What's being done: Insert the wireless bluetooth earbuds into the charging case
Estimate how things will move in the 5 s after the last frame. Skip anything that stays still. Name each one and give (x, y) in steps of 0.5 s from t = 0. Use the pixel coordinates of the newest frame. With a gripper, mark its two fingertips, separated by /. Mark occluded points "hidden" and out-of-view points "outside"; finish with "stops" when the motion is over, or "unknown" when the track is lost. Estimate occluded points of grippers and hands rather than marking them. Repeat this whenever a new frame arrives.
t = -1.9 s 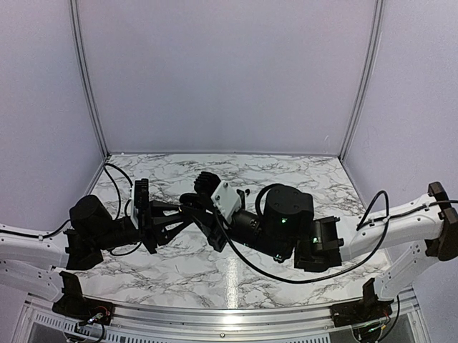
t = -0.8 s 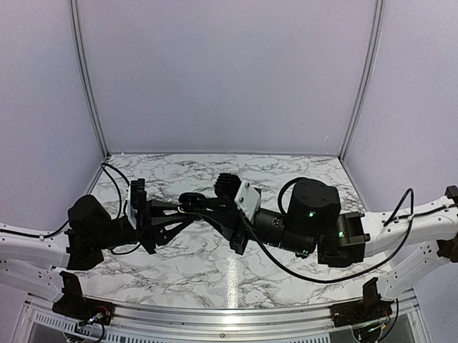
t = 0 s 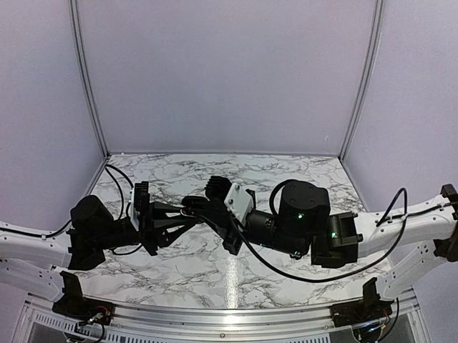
black earbud: hidden hidden (248, 191) (248, 191) (248, 191) (248, 191) (248, 196) (250, 218) (245, 267) (240, 277) (240, 277)
robot's right gripper: (193, 211)/(196, 205) (194, 209)/(198, 203) (248, 168)/(255, 162) (253, 184)/(260, 181) (245, 188)/(251, 185) (244, 189)/(250, 186) (246, 195)/(249, 193) (248, 213)/(251, 211) (243, 266)/(245, 264) (236, 276)/(240, 269) (239, 277)/(243, 269)

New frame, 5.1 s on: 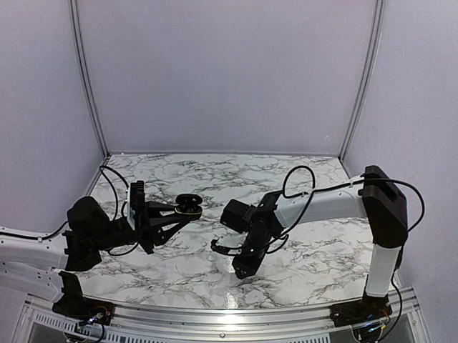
black charging case: (188, 207) (188, 207) (188, 207) (187, 206) (189, 208) (193, 213) (197, 219) stops
black earbud: (240, 277) (240, 277) (239, 277) (239, 258) (247, 210) hidden hidden hidden hidden hidden hidden
robot's left gripper: (186, 210)/(188, 218) (186, 211)/(188, 219) (185, 211)/(187, 219) (185, 210)/(187, 218) (185, 210)/(187, 218) (194, 222)/(195, 230) stops
robot's right gripper: (239, 278)/(243, 271) (236, 276)/(239, 270) (237, 276)/(239, 272) (238, 265)/(240, 261) (245, 208)/(248, 204) (237, 202)/(239, 196) (215, 219)/(216, 212) (211, 212)/(213, 206) (204, 218)/(206, 211) (207, 213)/(209, 207) (208, 213)/(209, 207)

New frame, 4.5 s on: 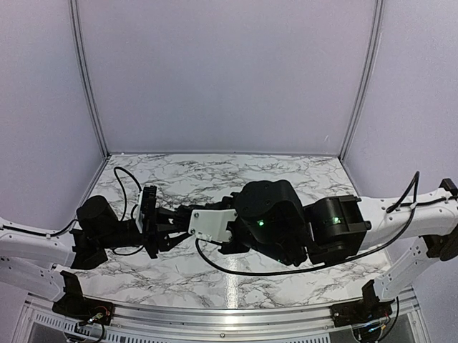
robot's right gripper: (207, 213)/(208, 207) (208, 213)/(209, 207) (204, 214)/(206, 207) (203, 217)/(204, 211) (206, 216)/(208, 210) (203, 220)/(205, 212) (202, 227)/(206, 207) (220, 192)/(229, 173) (209, 209)/(217, 190) (212, 213)/(219, 191) (205, 233)/(216, 189)

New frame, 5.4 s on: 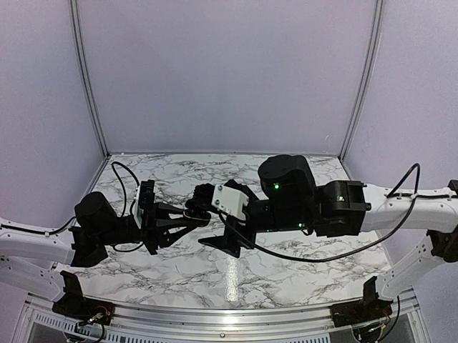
black charging case: (198, 212) (200, 213) (203, 214) (211, 209) (219, 204) (225, 198) (222, 199) stops
robot's left gripper: (195, 215)/(196, 223) (196, 216)/(196, 224) (199, 214)/(200, 222) (209, 201)/(213, 204) (214, 195)/(218, 195) (220, 200)/(225, 199) (215, 201)/(223, 199) (189, 185)/(209, 185) (136, 194)/(162, 192) (139, 216)/(160, 218) (144, 219)/(160, 223)
robot's right gripper: (200, 241)/(209, 201) (201, 238)/(203, 212) (204, 240)/(208, 208) (244, 205)/(263, 176) (255, 201)/(277, 178) (257, 203)/(278, 179) (257, 204)/(278, 179) (254, 203)/(274, 178) (253, 206)/(272, 182) (249, 210)/(267, 186) (248, 212)/(266, 188)

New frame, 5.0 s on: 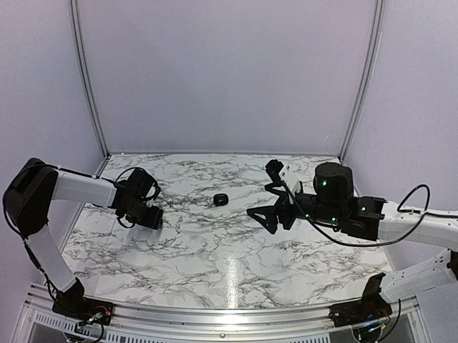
round pink charging case: (157, 222) (158, 222) (167, 217) (198, 208) (215, 217) hidden hidden (222, 236) (232, 215) (242, 194) (242, 195)
robot's left gripper: (144, 219)/(160, 223) (148, 219)/(160, 222) (157, 214)/(169, 219) (194, 202)/(205, 214) (213, 209)/(222, 228) (220, 220)/(226, 240) (223, 227)/(225, 248) (223, 230)/(224, 250) (206, 211)/(217, 250) (200, 184)/(217, 213) (231, 203)/(235, 222)
robot's right gripper: (248, 212)/(266, 188) (248, 212)/(265, 188) (252, 207)/(269, 188) (245, 206)/(257, 197) (233, 211)/(240, 204) (229, 223)/(234, 217) (225, 236)/(227, 231) (225, 242)/(226, 240) (234, 223)/(235, 221) (251, 191)/(251, 187) (246, 200)/(245, 193)

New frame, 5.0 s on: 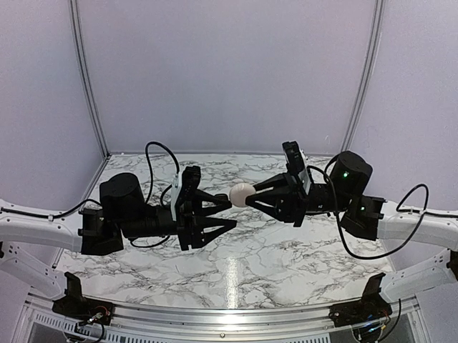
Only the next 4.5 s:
round pink charging case: (242, 195) (240, 198) (239, 200) (238, 213) (241, 230) (241, 238) (240, 241) (239, 238) (238, 230) (236, 227)
robot's left gripper: (230, 204)/(235, 223) (235, 202)/(238, 213) (239, 202)/(241, 210) (234, 220)/(235, 228) (238, 233)/(238, 241) (236, 242)/(236, 250) (236, 242)/(236, 249) (228, 225)/(230, 243) (228, 214)/(231, 234) (220, 205)/(225, 223)
robot's right gripper: (246, 199)/(245, 193) (244, 203)/(243, 197) (244, 204)/(243, 197) (247, 215)/(246, 198) (250, 240)/(249, 224) (246, 251)/(245, 240) (244, 248)/(244, 241) (243, 243)/(243, 236) (241, 235)/(241, 227) (240, 235)/(240, 227)

